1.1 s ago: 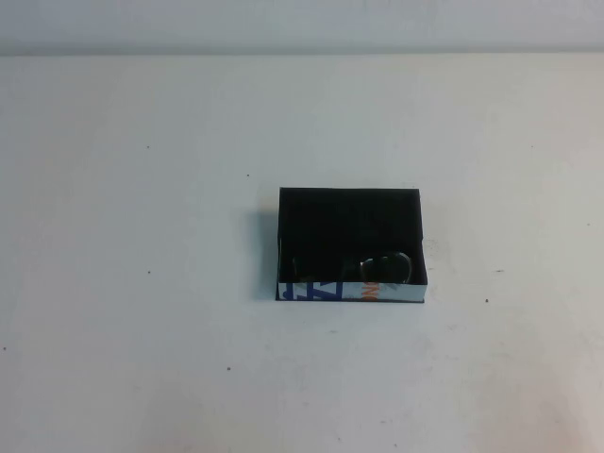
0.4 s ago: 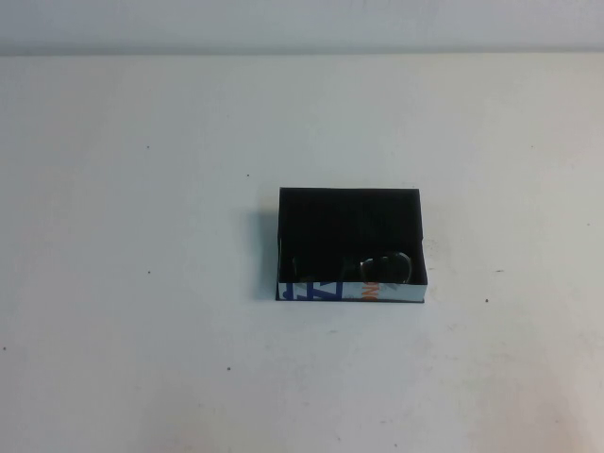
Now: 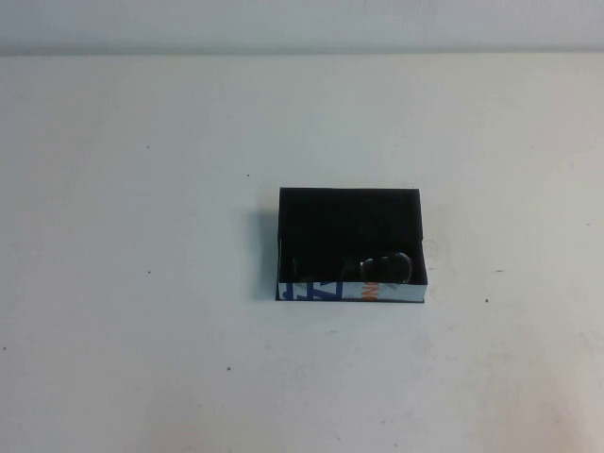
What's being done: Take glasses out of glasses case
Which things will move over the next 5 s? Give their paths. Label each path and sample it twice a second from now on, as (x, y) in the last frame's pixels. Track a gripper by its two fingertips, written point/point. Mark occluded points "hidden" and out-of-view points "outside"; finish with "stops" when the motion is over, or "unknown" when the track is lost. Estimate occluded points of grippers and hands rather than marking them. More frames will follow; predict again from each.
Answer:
black-framed glasses: (352, 270) (352, 270) (352, 270) (352, 270) (354, 277) (355, 281) (355, 280) (356, 278) (359, 260) (420, 182) (490, 243)
robot's right gripper: outside outside outside outside (471, 266)/(477, 254) (369, 272)/(369, 257) (347, 279)/(348, 255) (353, 282)/(355, 258) (354, 269)/(355, 263) (400, 177)/(405, 172) (561, 310)/(569, 310)

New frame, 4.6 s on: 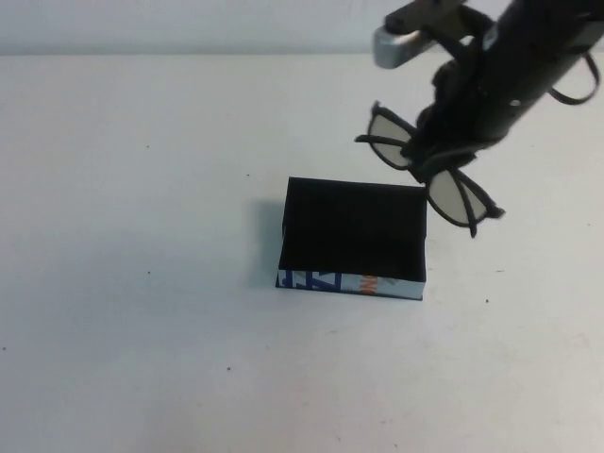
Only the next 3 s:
black-framed glasses: (429, 170) (499, 254) (554, 321) (551, 322) stops
robot's right gripper: (424, 183)/(430, 180) (562, 319)/(570, 320) (547, 326)/(555, 327) (536, 308)/(576, 312) outside outside outside

